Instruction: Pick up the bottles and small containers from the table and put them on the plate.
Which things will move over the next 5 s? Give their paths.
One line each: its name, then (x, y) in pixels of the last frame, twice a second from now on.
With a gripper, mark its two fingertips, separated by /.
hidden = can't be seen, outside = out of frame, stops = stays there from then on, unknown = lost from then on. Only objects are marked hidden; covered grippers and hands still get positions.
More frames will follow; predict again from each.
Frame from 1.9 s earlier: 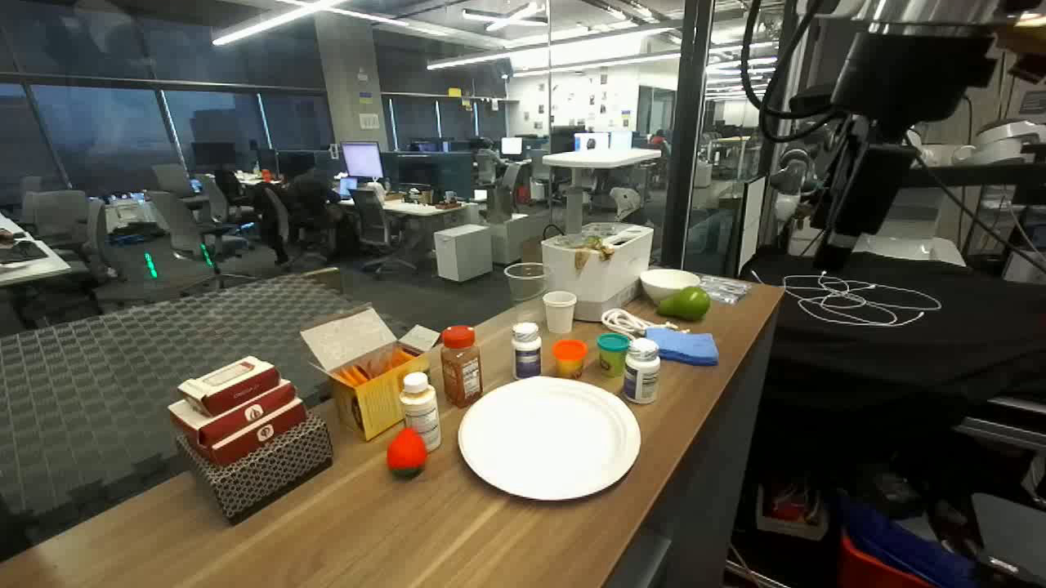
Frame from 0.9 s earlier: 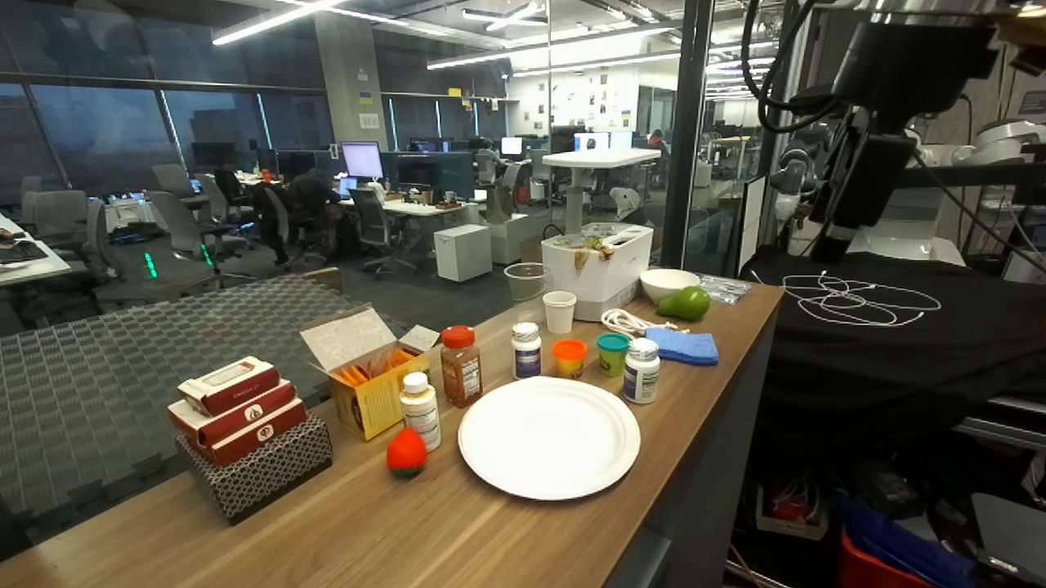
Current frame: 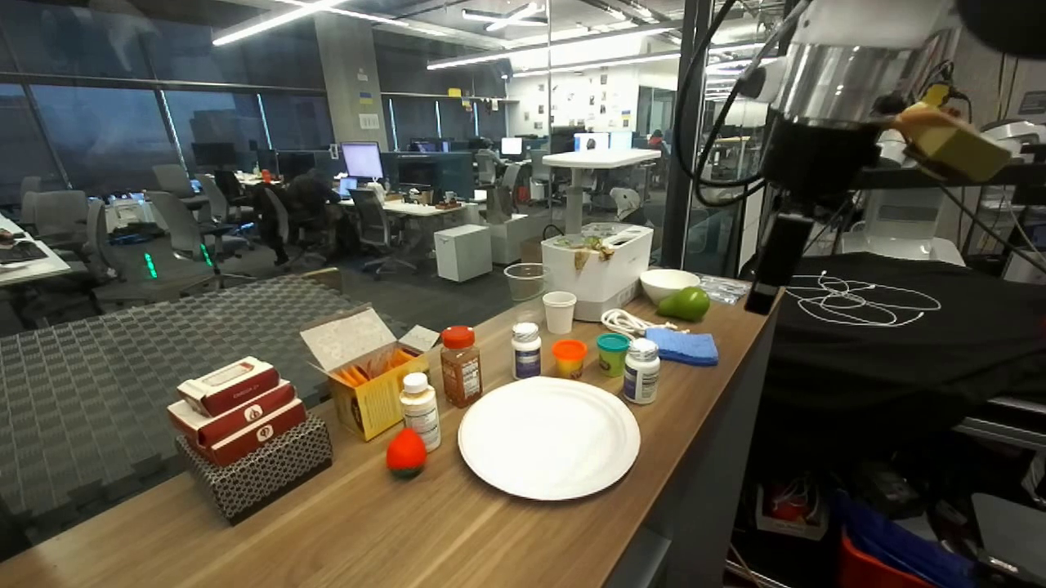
white pill bottle with blue and white label: (641, 372) (641, 372) (641, 372) (642, 372) (635, 366) (615, 368) (571, 391) (532, 406) (525, 394) stops
gripper: (762, 272)/(756, 310) (701, 328)/(684, 363) (663, 327)/(639, 357) (658, 343)/(640, 362) (653, 342)/(640, 356) (628, 331)/(617, 347) (580, 367)/(571, 389) (531, 373)/(521, 396) (530, 363)/(519, 385) (533, 360)/(522, 381) (540, 331)/(516, 370)

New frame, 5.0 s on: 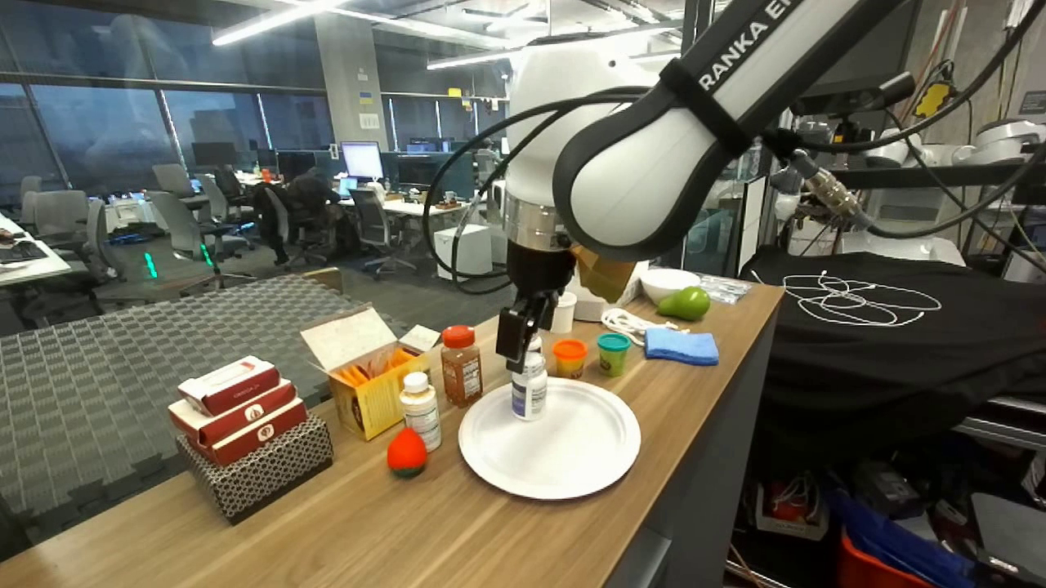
play dough tub with teal lid: (613, 354) (613, 354) (613, 354) (613, 354) (613, 354) (614, 353) (616, 348) (615, 354) (609, 374) (599, 385) (587, 390)
gripper: (540, 331)/(516, 370) (597, 273)/(573, 306) (646, 298)/(628, 331) (655, 327)/(637, 361) (634, 330)/(613, 361) (629, 342)/(614, 363) (624, 345)/(613, 361) (636, 327)/(626, 344) (628, 356)/(620, 377) (604, 372)/(597, 395) (596, 376)/(589, 399)

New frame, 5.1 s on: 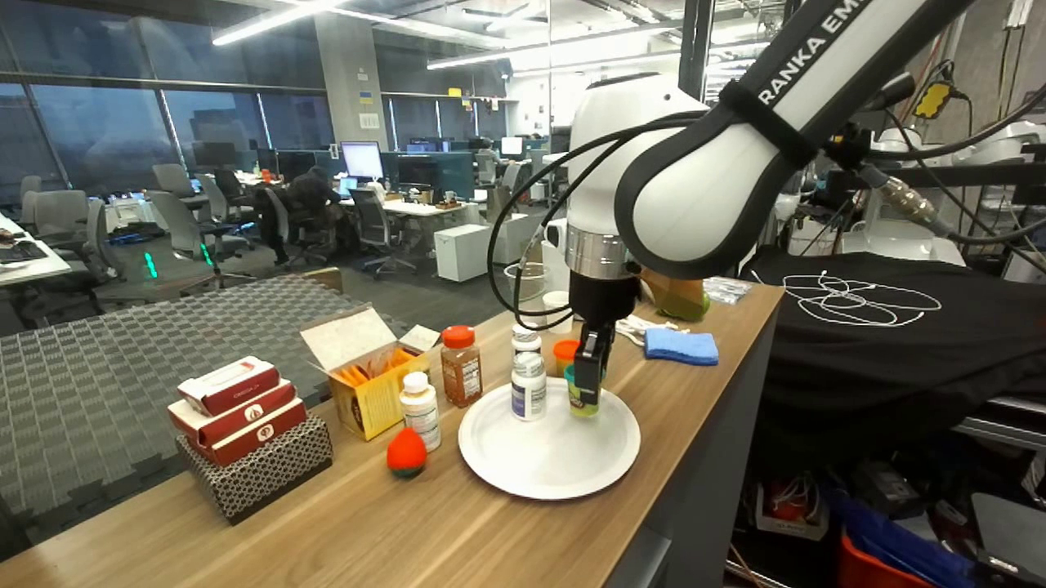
gripper: (596, 377)/(589, 401) (591, 381)/(583, 405) (583, 381)/(575, 404) (583, 370)/(569, 407) (580, 360)/(563, 400) (580, 323)/(560, 359) (592, 313)/(572, 346) (591, 327)/(570, 358) (589, 338)/(571, 365) (582, 346)/(570, 363) (591, 336)/(578, 352)

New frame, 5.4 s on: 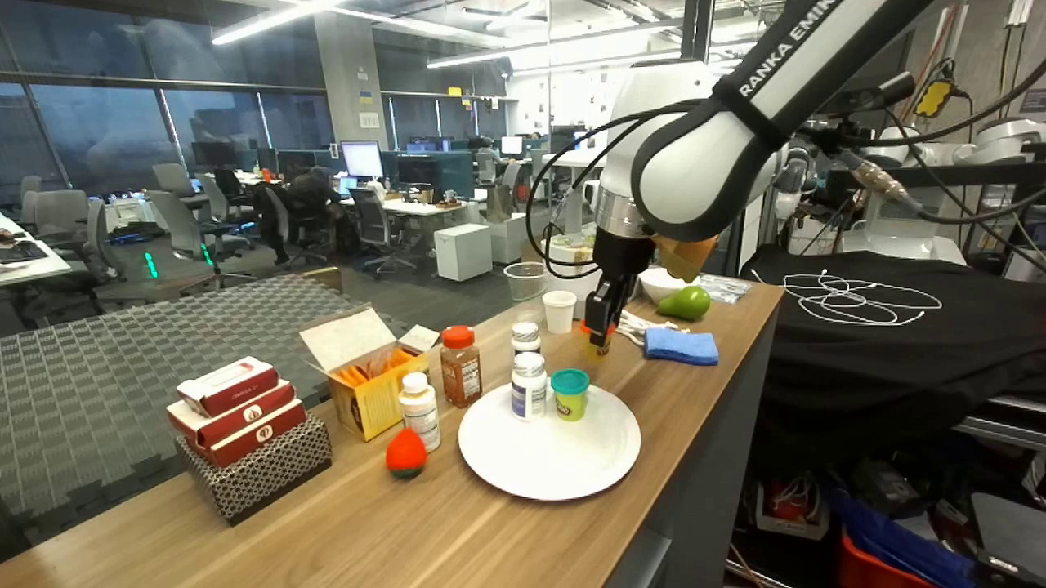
play dough tub with orange lid: (597, 336) (610, 360) (624, 384) (636, 407) (620, 408) (604, 408) (605, 414) stops
gripper: (610, 327)/(598, 344) (641, 336)/(632, 360) (658, 369)/(653, 399) (650, 389)/(645, 420) (630, 390)/(623, 419) (617, 390)/(608, 417) (624, 399)/(615, 427) (626, 388)/(614, 431) (622, 371)/(608, 419) (603, 311)/(586, 352) (598, 286)/(581, 324)

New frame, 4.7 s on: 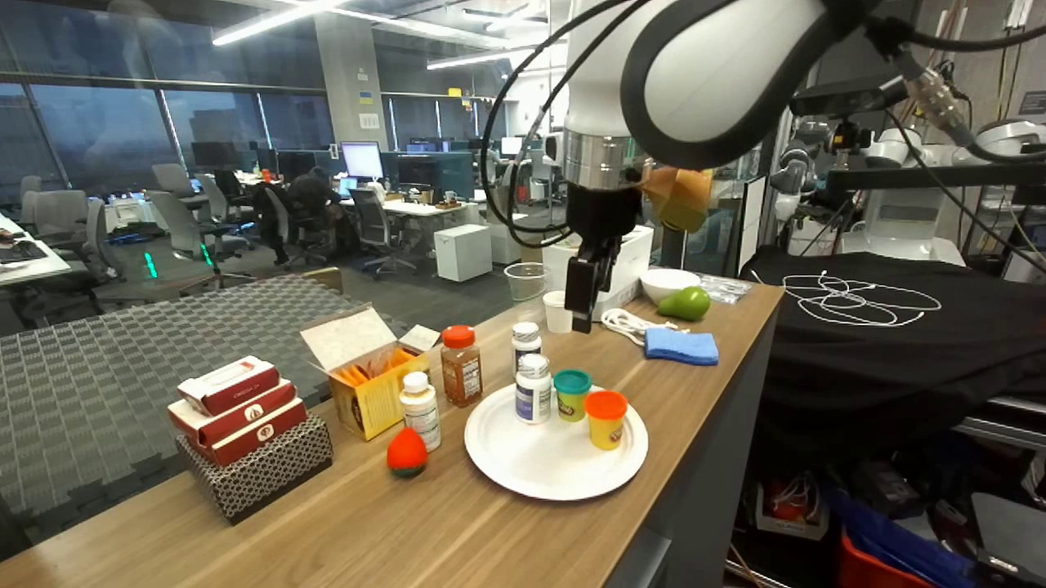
white pill bottle with dark purple label: (526, 351) (526, 351) (526, 351) (526, 351) (526, 351) (526, 351) (518, 340) (504, 297) (490, 333) (475, 375) (515, 403)
gripper: (600, 291)/(582, 330) (598, 287)/(581, 325) (593, 291)/(581, 326) (554, 303)/(544, 329) (538, 315)/(526, 339) (530, 332)/(521, 344) (522, 320)/(512, 332) (509, 273)/(496, 288) (471, 274)/(456, 293) (472, 341)/(458, 366) (515, 374)/(502, 400)

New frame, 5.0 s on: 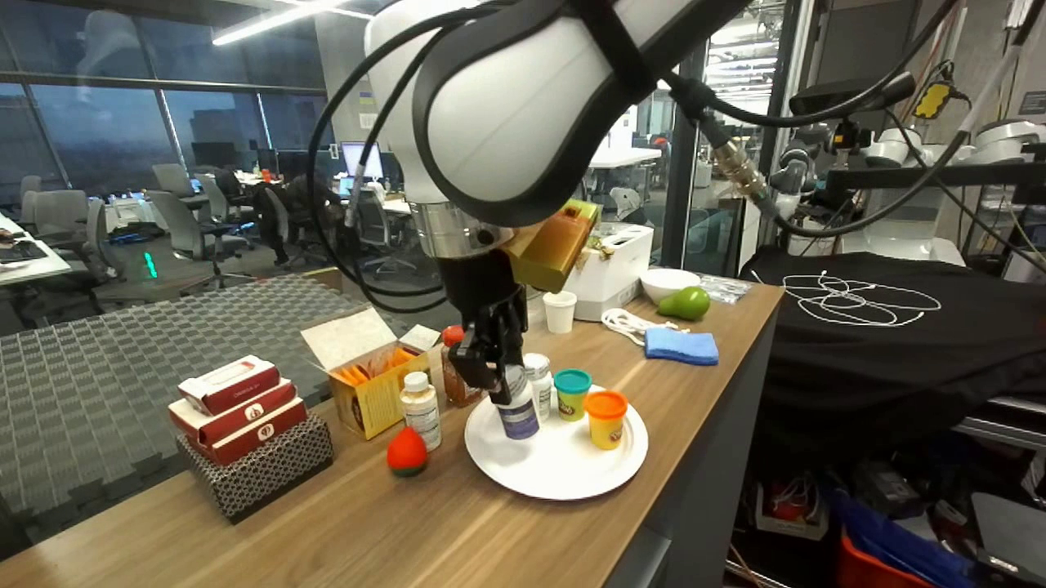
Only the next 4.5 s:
white pill bottle with dark purple label: (515, 403) (535, 412) (543, 415) (561, 410) (570, 407) (565, 409) stops
gripper: (515, 374)/(502, 400) (536, 384)/(523, 408) (546, 386)/(533, 409) (569, 385)/(555, 408) (577, 379)/(562, 400) (564, 379)/(549, 401) (567, 383)/(550, 408) (576, 367)/(546, 412) (568, 325)/(537, 369) (501, 262)/(475, 301)

